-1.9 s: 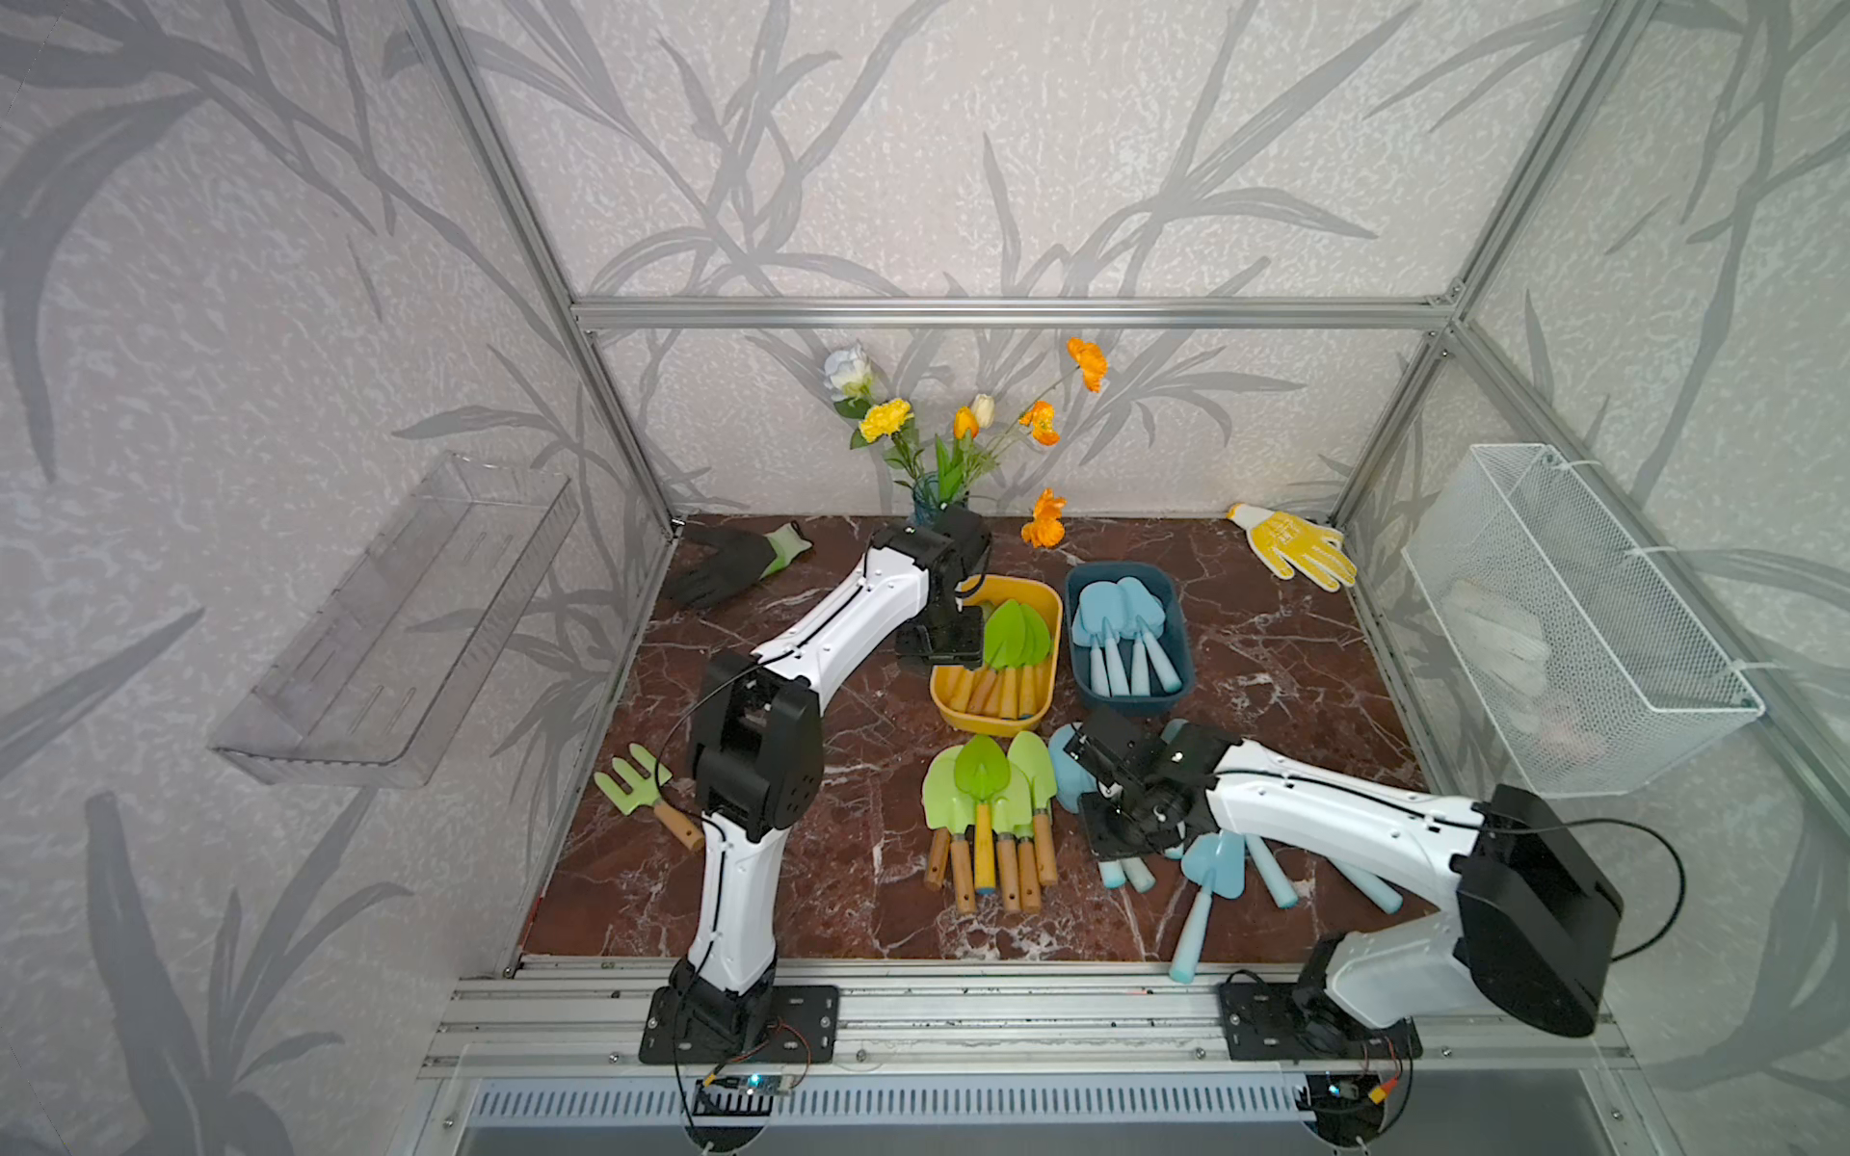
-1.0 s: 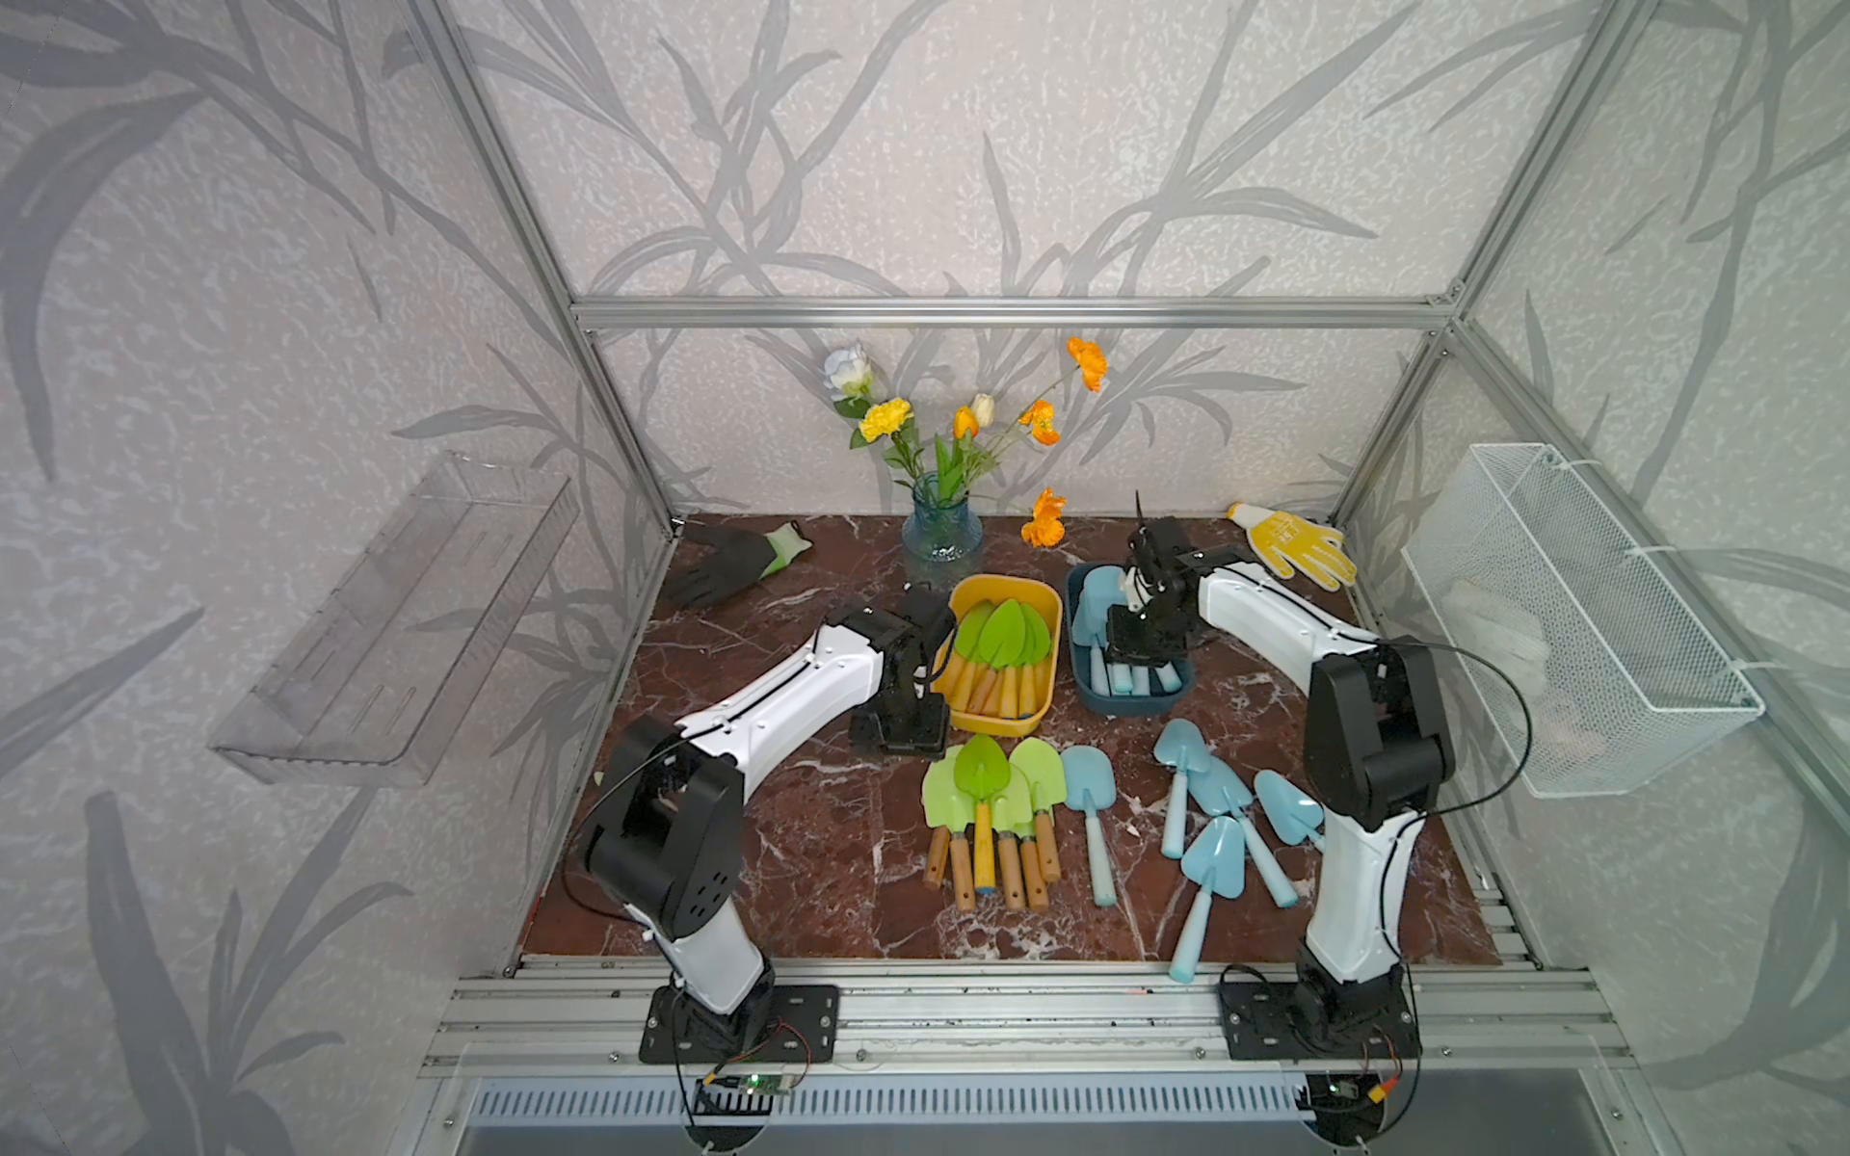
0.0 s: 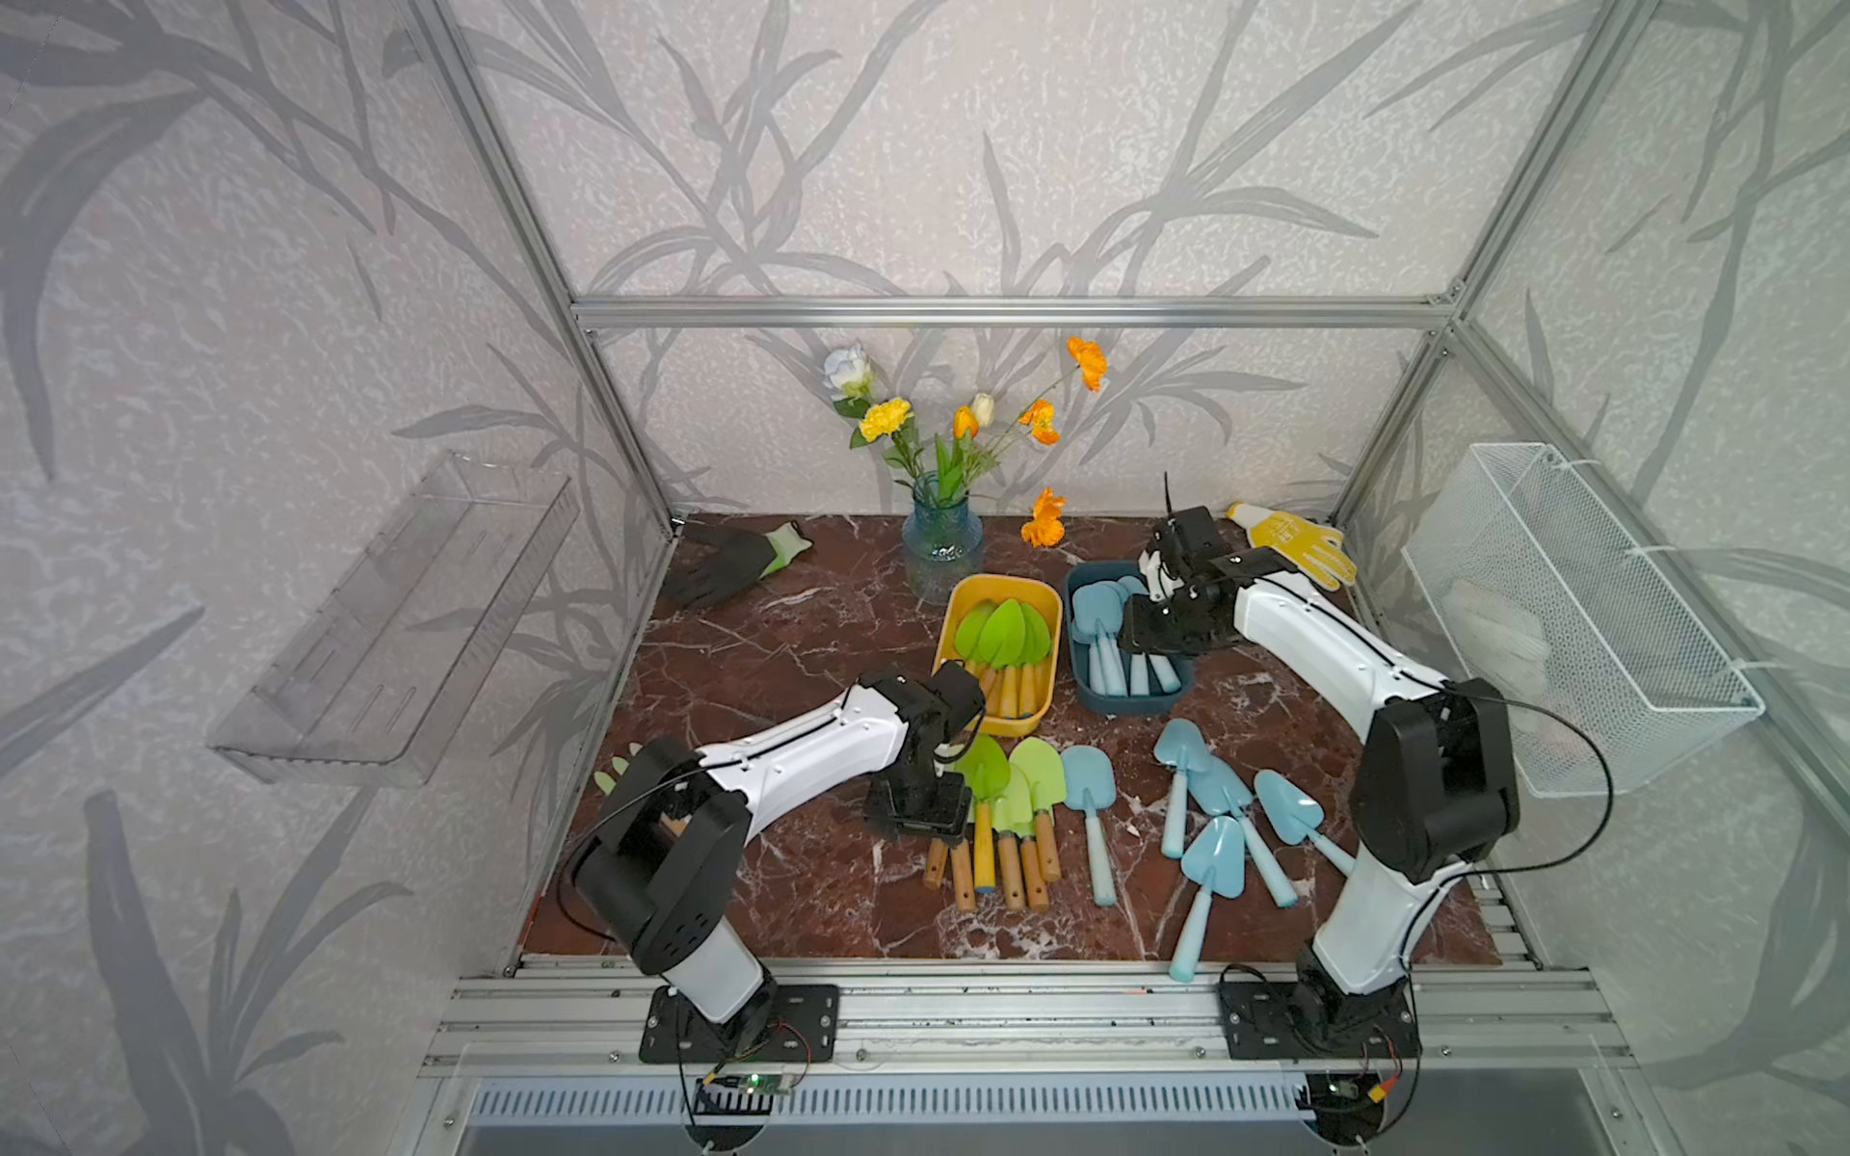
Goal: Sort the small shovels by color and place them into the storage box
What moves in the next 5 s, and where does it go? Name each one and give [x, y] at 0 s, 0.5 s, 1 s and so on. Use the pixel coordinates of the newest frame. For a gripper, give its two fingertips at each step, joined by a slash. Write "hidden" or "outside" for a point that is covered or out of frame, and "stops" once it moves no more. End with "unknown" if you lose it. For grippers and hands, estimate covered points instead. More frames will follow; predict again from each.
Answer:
light blue shovel: [1093, 815] [1093, 815] [1093, 815] [1093, 815] [1093, 815] [1093, 815] [1093, 815] [1093, 815] [1093, 815] [1102, 768] [1118, 690]
green shovel with wooden handle: [942, 809] [920, 804] [887, 795] [939, 719] [980, 659] stops
robot's left gripper: [899, 839]/[953, 844] [905, 875]/[940, 877] [866, 848]/[880, 851] [905, 720]/[919, 725] [968, 683]/[981, 685] [966, 694]/[995, 697] [968, 668]/[1014, 669] [974, 655]/[1021, 654] [951, 677]/[998, 676] [947, 671]/[995, 669] [933, 686]/[982, 684]
robot's right gripper: [1119, 639]/[1148, 643] [1122, 664]/[1152, 668] [1121, 669]/[1149, 673] [1124, 673]/[1152, 676] [1171, 689]/[1201, 694] [1193, 713]/[1224, 719] [1192, 753]/[1225, 761] [1124, 834]/[1157, 831] [1087, 867]/[1109, 861] [1113, 854]/[1127, 850] [1138, 694]/[1153, 695]

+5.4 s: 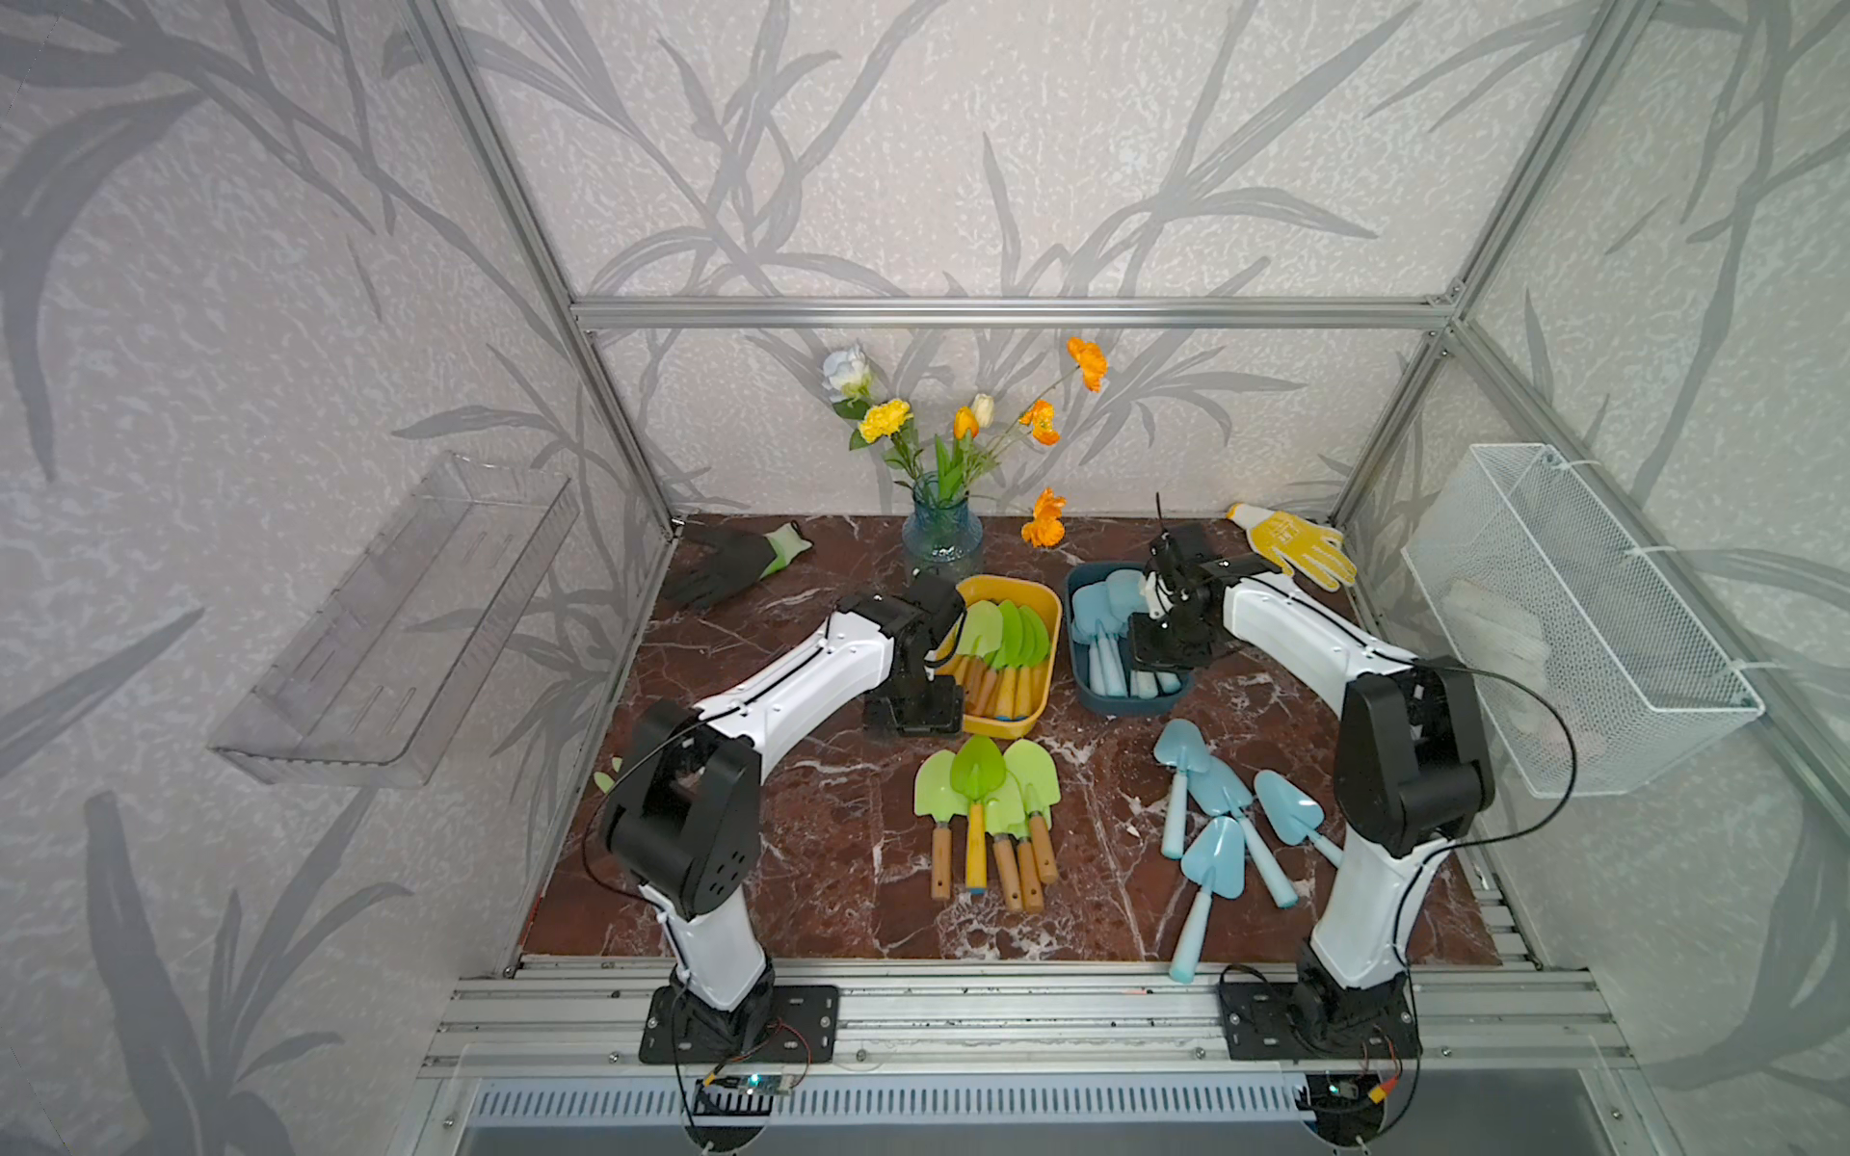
light blue shovel: [1176, 780] [1176, 780] [1176, 780] [1176, 780] [1176, 780] [1176, 780] [1176, 780] [1176, 780] [1176, 780] [1178, 776] [1193, 699]
green shovel with wooden handle: [939, 818] [939, 818] [938, 818] [923, 807] [900, 760] [984, 651] stops
robot's left gripper: [900, 738]/[953, 737] [897, 794]/[952, 798] [895, 846]/[945, 850] [910, 866]/[933, 868] [884, 799]/[896, 801] [967, 684]/[979, 688] [980, 694]/[1011, 700] [978, 682]/[1026, 689] [967, 665]/[1015, 666] stops
robot's right gripper: [1131, 661]/[1144, 662] [1125, 671]/[1141, 672] [1129, 663]/[1156, 665] [1131, 673]/[1158, 675] [1132, 679]/[1157, 682] [1157, 676]/[1185, 679] [1180, 703]/[1209, 705] [1182, 742]/[1213, 745] [1166, 815]/[1197, 818] [1168, 812]/[1183, 814] [1207, 731]/[1224, 734]

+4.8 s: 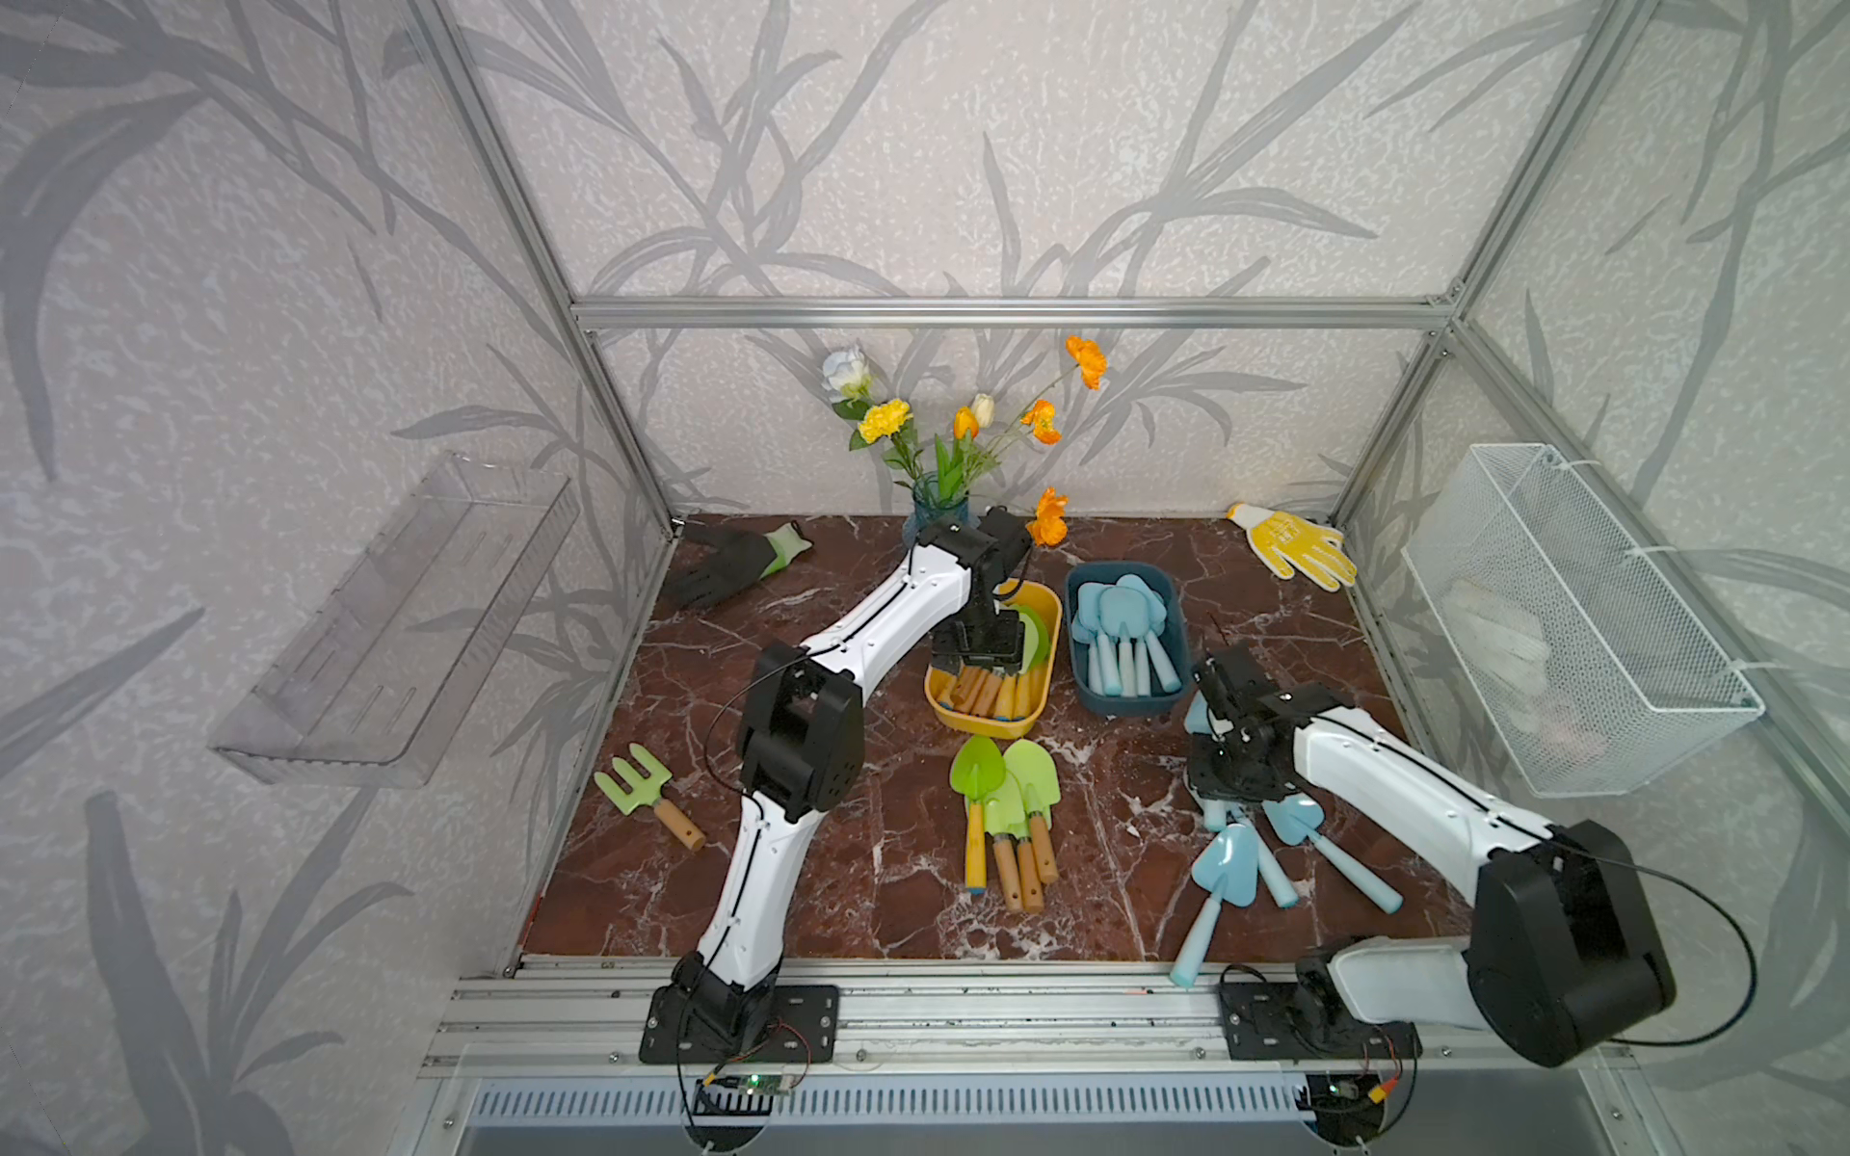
light blue shovel: [1208, 754] [1171, 616] [1114, 627] [1096, 631] stops
green shovel with yellow handle: [977, 809] [977, 809] [977, 809] [977, 809] [976, 809] [962, 807] [925, 782] [920, 742] [903, 818] [902, 822] [922, 779]
robot's left gripper: [962, 670]/[1011, 671] [927, 685]/[977, 686] [887, 739]/[945, 743] [893, 782]/[953, 790] [912, 803]/[971, 813] [946, 837]/[971, 842] [909, 811]/[920, 814] [948, 677]/[950, 677] [960, 680]/[960, 680] [883, 829]/[925, 837] [880, 874]/[886, 874]
robot's right gripper: [1202, 784]/[1219, 787] [1163, 651]/[1179, 653] [1100, 648]/[1114, 650] [1084, 659]/[1110, 663] [1113, 623]/[1146, 629] [1122, 655]/[1154, 659] [1123, 656]/[1154, 660] [1141, 664]/[1172, 668] [1171, 674]/[1203, 680] [1162, 687]/[1194, 693] [1155, 691]/[1186, 697]

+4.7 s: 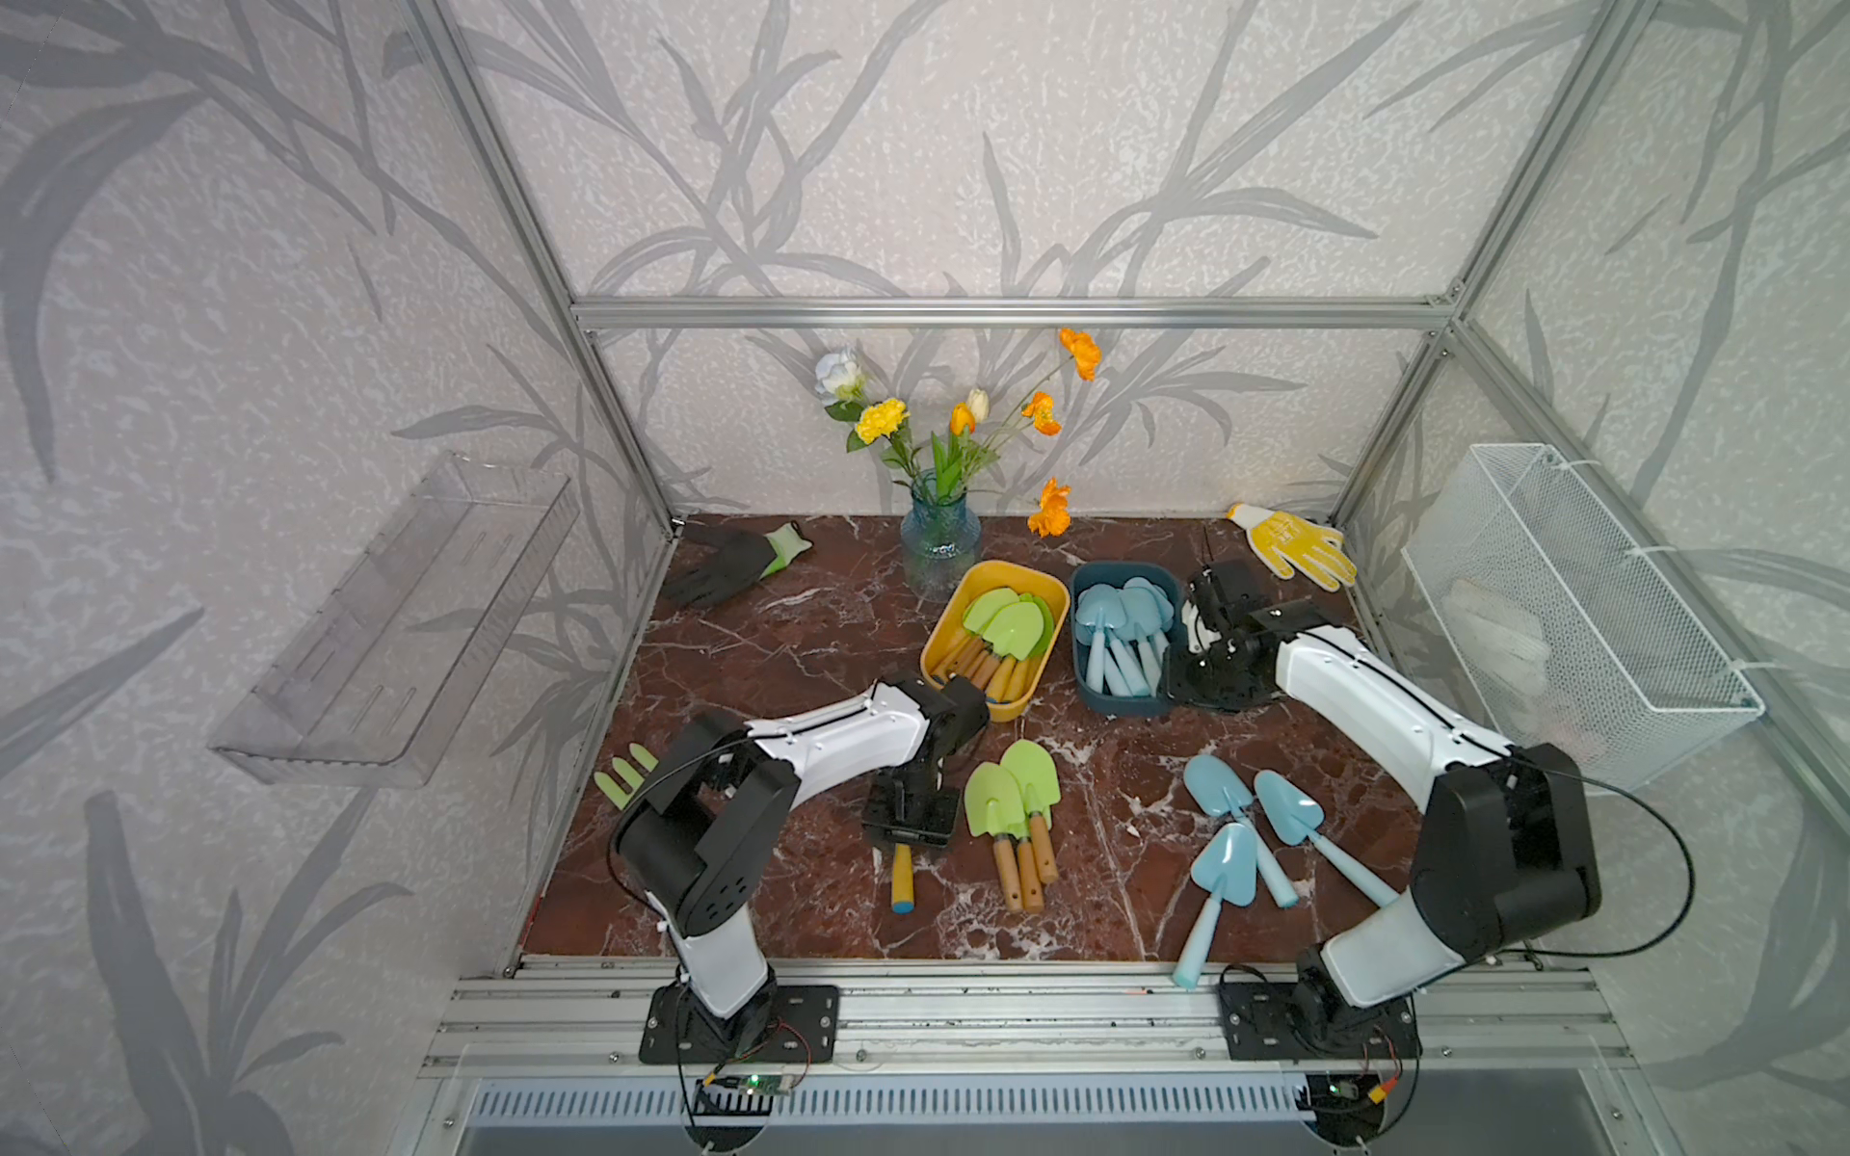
light blue shovel: [1214, 896] [1214, 896] [1214, 896] [1214, 896] [1214, 896] [1214, 896] [1214, 896] [1214, 896] [1217, 904] [1174, 855] [1165, 647]
green shovel with wooden handle: [974, 636] [974, 636] [974, 636] [970, 646] [959, 671] stops
green shovel with wooden handle: [1003, 647] [1003, 647] [1003, 647] [999, 657] [990, 683] stops
green shovel with yellow handle: [902, 824] [935, 749] [969, 675] [985, 644] [976, 678] stops
yellow storage box: [994, 642] [994, 642] [994, 642] [991, 651] [982, 674] stops
robot's left gripper: [891, 854]/[930, 861] [878, 825]/[888, 827] [942, 656]/[952, 660] [976, 651]/[986, 654] [965, 700]/[974, 703] [962, 662]/[1018, 672] [929, 641]/[989, 641] [930, 653]/[990, 651] [928, 657]/[988, 656] [917, 661]/[977, 659] [898, 689]/[961, 688]
robot's right gripper: [1158, 690]/[1190, 696] [1152, 691]/[1183, 697] [1159, 684]/[1190, 689] [1181, 695]/[1213, 702] [1190, 715]/[1223, 722] [1191, 721]/[1225, 728] [1189, 791]/[1225, 800] [1205, 849]/[1243, 860] [1189, 944]/[1226, 955] [1160, 898]/[1176, 902] [1142, 692]/[1156, 697]

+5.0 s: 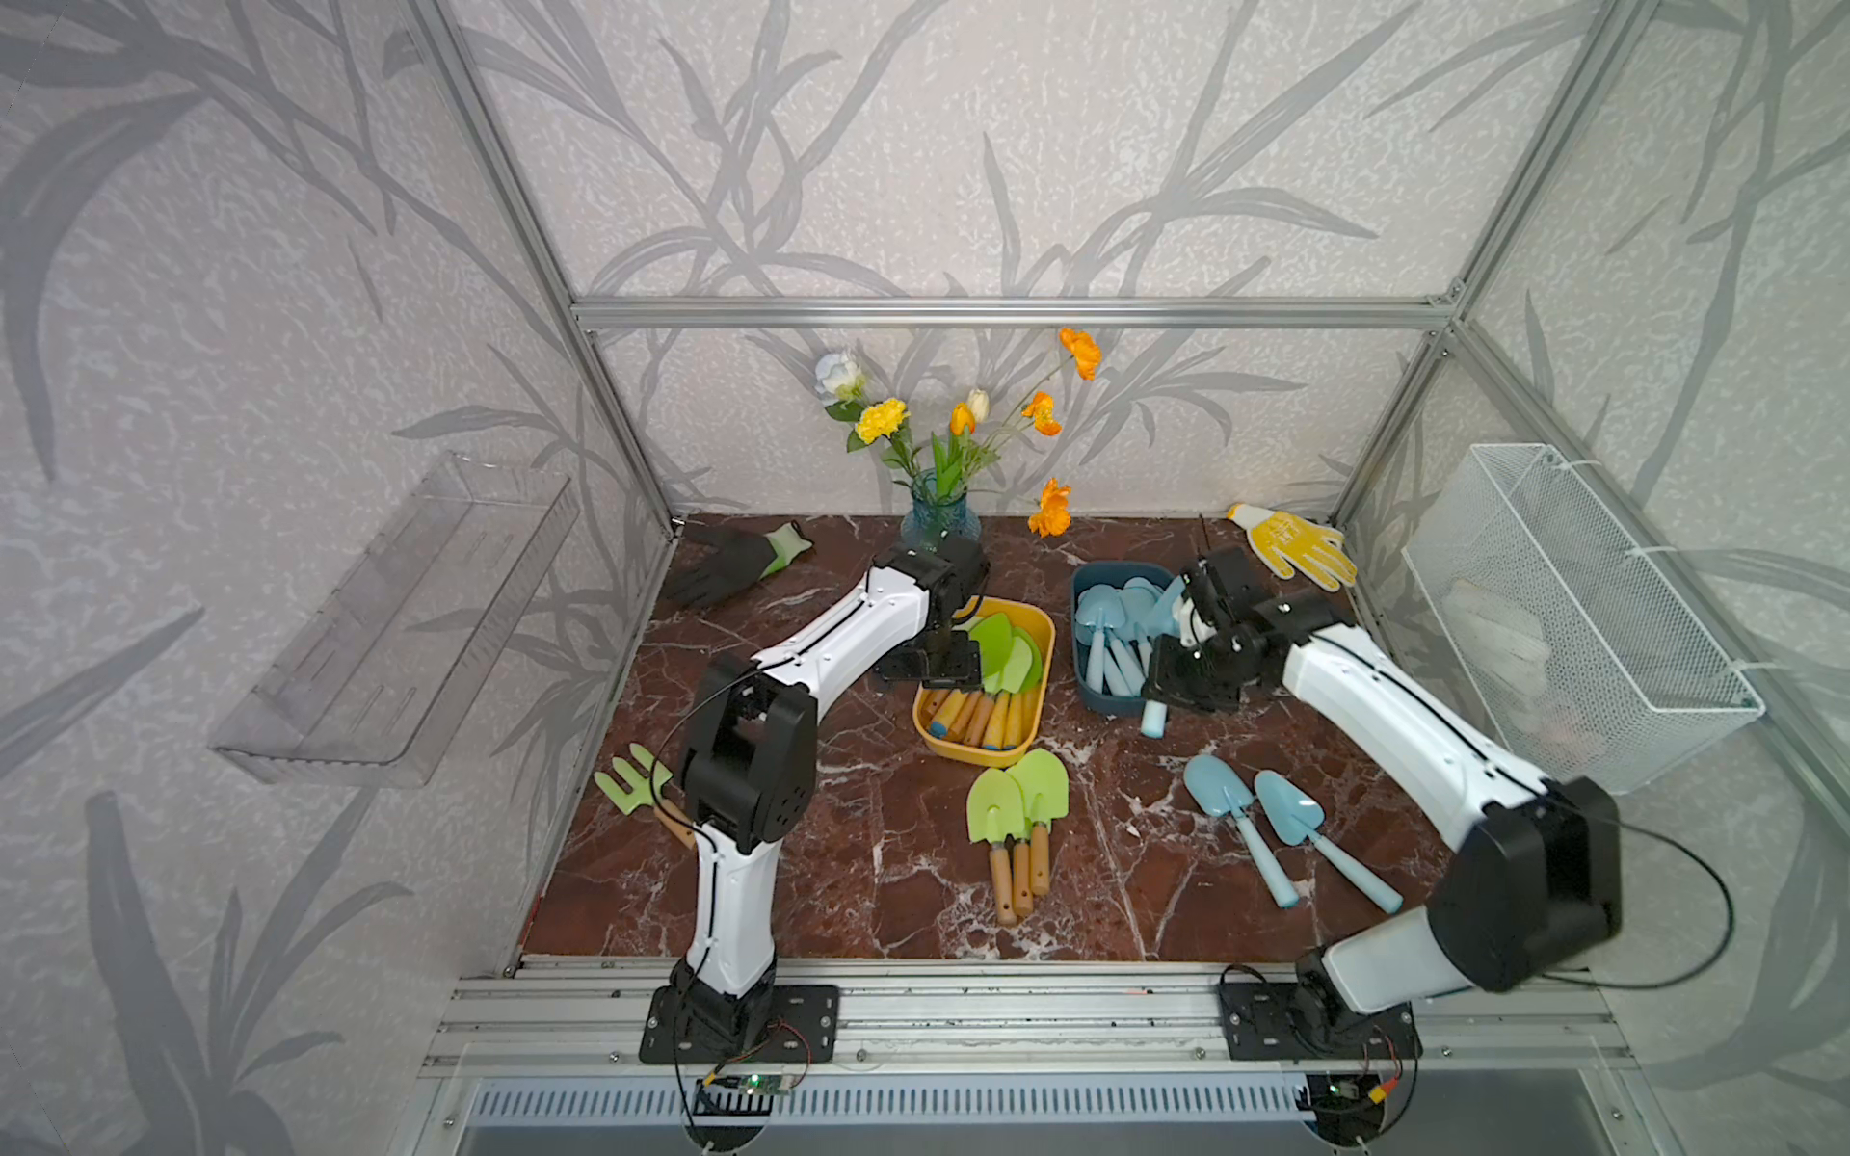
light blue shovel: [1165, 647] [1144, 637] stops
green shovel with wooden handle: [997, 838] [997, 838] [997, 838] [997, 838] [986, 838] [952, 858] [942, 868] [928, 865] [872, 841] [922, 670] [983, 701]
robot's left gripper: [898, 689]/[961, 688] [876, 755]/[944, 765] [899, 808]/[969, 824] [937, 836]/[1006, 850] [954, 843]/[995, 849] [900, 853]/[955, 864] [899, 874]/[963, 887] [900, 901]/[961, 905] [860, 887]/[873, 887] [907, 706]/[921, 707] [982, 710]/[994, 714]
robot's right gripper: [1142, 692]/[1156, 697] [1118, 658]/[1131, 662] [1116, 654]/[1145, 662] [1138, 654]/[1168, 661] [1139, 664]/[1169, 669] [1134, 667]/[1163, 673] [1134, 675]/[1163, 681] [1127, 688]/[1155, 692] [1123, 687]/[1146, 691] [1138, 665]/[1162, 670] [1177, 699]/[1203, 706]

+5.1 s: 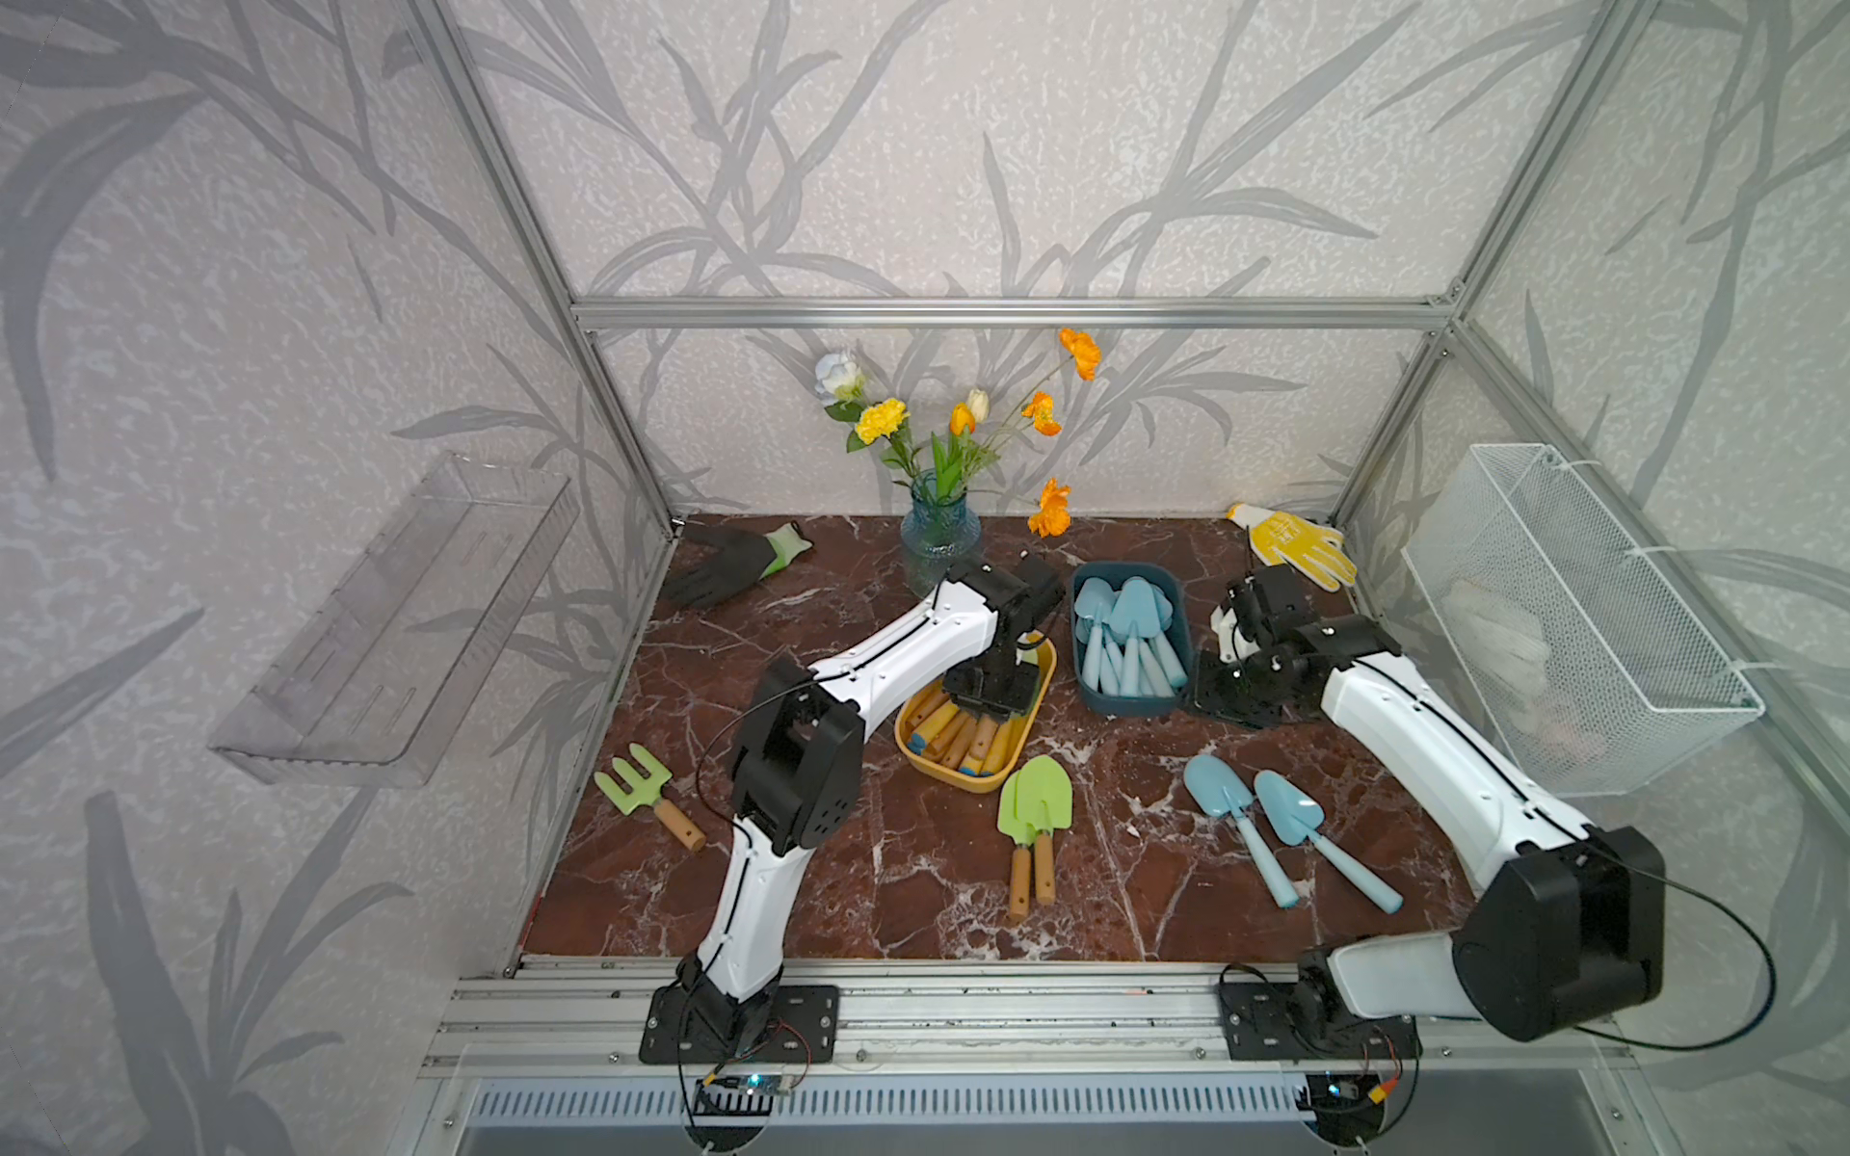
light blue shovel: [1237, 821] [1237, 821] [1237, 821] [1237, 821] [1233, 821] [1234, 814] [1211, 691] [1139, 630] [1108, 630] stops
robot's left gripper: [985, 714]/[997, 717] [990, 733]/[1002, 738] [969, 727]/[1019, 747] [969, 674]/[1025, 684] [964, 671]/[1020, 676] [964, 674]/[1019, 679] [951, 679]/[1006, 682] [909, 705]/[966, 710] [899, 760]/[961, 769] [934, 806]/[997, 826] [967, 839]/[1027, 858]
robot's right gripper: [1179, 700]/[1205, 707] [1185, 703]/[1211, 711] [1188, 726]/[1223, 736] [1217, 797]/[1270, 814] [1226, 847]/[1278, 864] [1219, 855]/[1235, 860] [1210, 715]/[1226, 721] [1120, 630]/[1134, 633] [1096, 648]/[1124, 656] [1112, 640]/[1146, 648] [1125, 676]/[1160, 683]

